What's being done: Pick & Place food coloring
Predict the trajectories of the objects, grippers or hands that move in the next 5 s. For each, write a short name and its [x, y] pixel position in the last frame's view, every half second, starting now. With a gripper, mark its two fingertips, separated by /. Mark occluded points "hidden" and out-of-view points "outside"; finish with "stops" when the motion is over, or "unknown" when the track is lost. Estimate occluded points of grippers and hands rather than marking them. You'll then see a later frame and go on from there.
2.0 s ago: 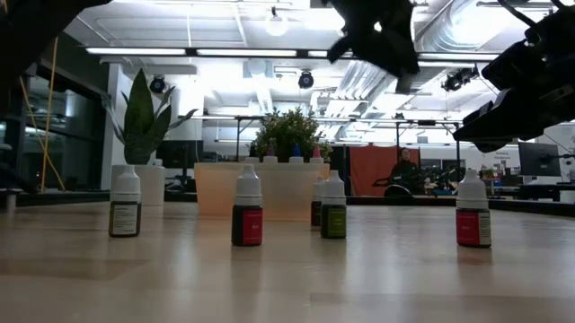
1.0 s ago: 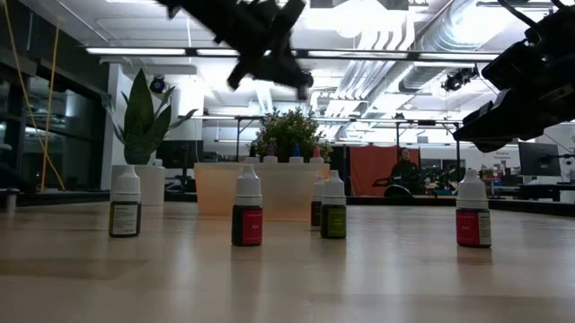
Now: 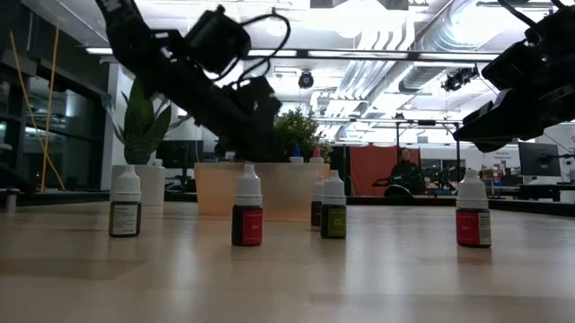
robot's left gripper: [287, 165]/[291, 164] [284, 173]/[288, 172] [285, 182]/[289, 181] [285, 182]/[289, 181] [284, 182]/[290, 182] [283, 182]/[290, 181] [298, 139]/[305, 138] [282, 49]/[285, 43] [188, 39]/[176, 32] [145, 56]/[122, 44] [133, 128]/[111, 120]

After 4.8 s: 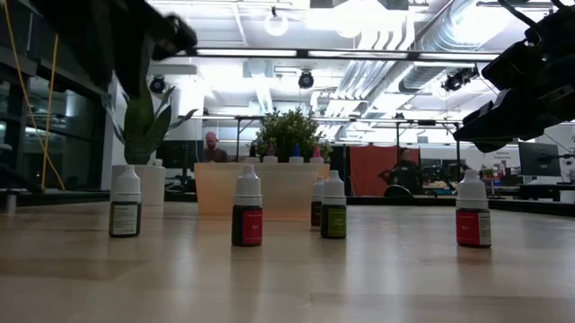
white-labeled dropper bottle: [126, 203] [126, 203] [126, 203] [127, 202] [128, 202] [128, 202] [128, 202] [128, 202] [129, 202] [134, 190] [158, 125]
robot's left gripper: [136, 95]/[110, 84] [134, 143]/[118, 135] [144, 160]/[132, 157] [144, 175]/[127, 174] [134, 167]/[96, 157] [162, 163]/[132, 159] [157, 181]/[126, 181] [147, 197]/[112, 198] [139, 197]/[121, 198] [133, 196]/[126, 196] [161, 124]/[155, 121]

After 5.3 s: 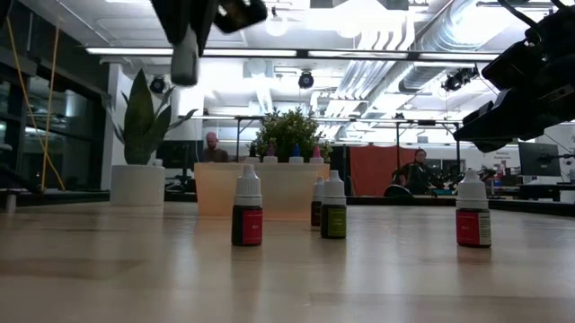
white-labeled dropper bottle: [186, 54] [217, 25] [250, 81] hidden hidden hidden hidden hidden hidden hidden hidden
robot's left gripper: [187, 55]/[181, 50] [217, 20]/[210, 17] [261, 75]/[257, 75] [264, 136]/[264, 136] [257, 177]/[259, 177] [259, 193]/[261, 193] [259, 194]/[264, 195] [259, 186]/[266, 189] [272, 152]/[280, 154] [287, 84]/[286, 79] outside

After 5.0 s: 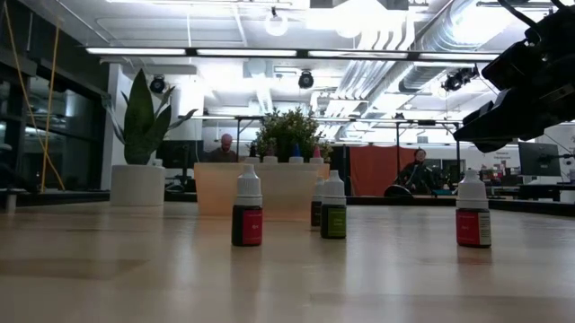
robot's left gripper: outside [227, 37]/[170, 18] [241, 120]/[187, 115] [262, 175]/[223, 171] [272, 177]/[234, 170] [269, 191]/[230, 181] [271, 197]/[235, 190] [270, 198]/[235, 191] [263, 204]/[235, 199] [258, 199]/[239, 194] [258, 200]/[240, 194]

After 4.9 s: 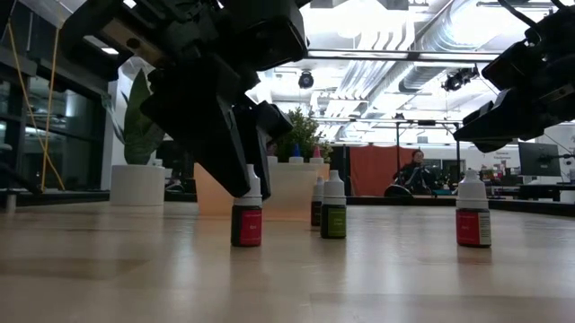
red-labeled dropper bottle: [247, 207] [254, 207] [252, 186] [249, 153] [248, 99] [249, 91] [243, 108] [237, 124] hidden hidden hidden
robot's left gripper: [258, 200]/[240, 194] [259, 200]/[245, 196] [257, 198]/[251, 196] [263, 132]/[258, 128] [270, 48]/[267, 43] [255, 86]/[255, 84] [277, 66]/[279, 65] [241, 109]/[243, 108] [246, 155]/[249, 154] [247, 173]/[250, 173] [250, 184]/[254, 184]

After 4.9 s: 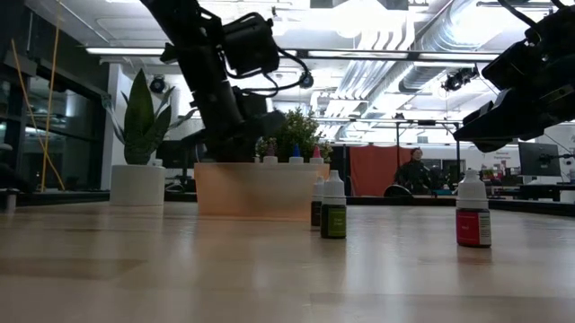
robot's left gripper: [248, 183]/[252, 183] [248, 185]/[255, 185] [246, 183]/[257, 183] [256, 136]/[265, 135] [291, 48]/[296, 37] outside [307, 26]/[294, 9] [319, 97]/[291, 90] [350, 144]/[310, 141] [352, 202]/[313, 208] [348, 212]/[315, 221]

